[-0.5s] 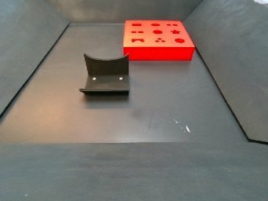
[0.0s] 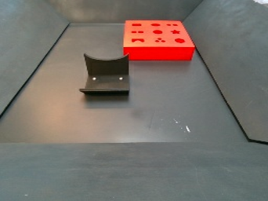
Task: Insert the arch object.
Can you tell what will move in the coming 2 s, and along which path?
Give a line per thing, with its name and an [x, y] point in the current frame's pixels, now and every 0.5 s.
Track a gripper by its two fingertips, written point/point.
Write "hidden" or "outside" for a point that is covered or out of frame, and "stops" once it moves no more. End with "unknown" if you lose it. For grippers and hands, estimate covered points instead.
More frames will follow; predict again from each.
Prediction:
blue arch peg: hidden [135, 3] [136, 17] [137, 20] [139, 23]
robot gripper: outside outside [128, 13]/[144, 13] [129, 15]/[145, 15] [131, 18]/[146, 18]

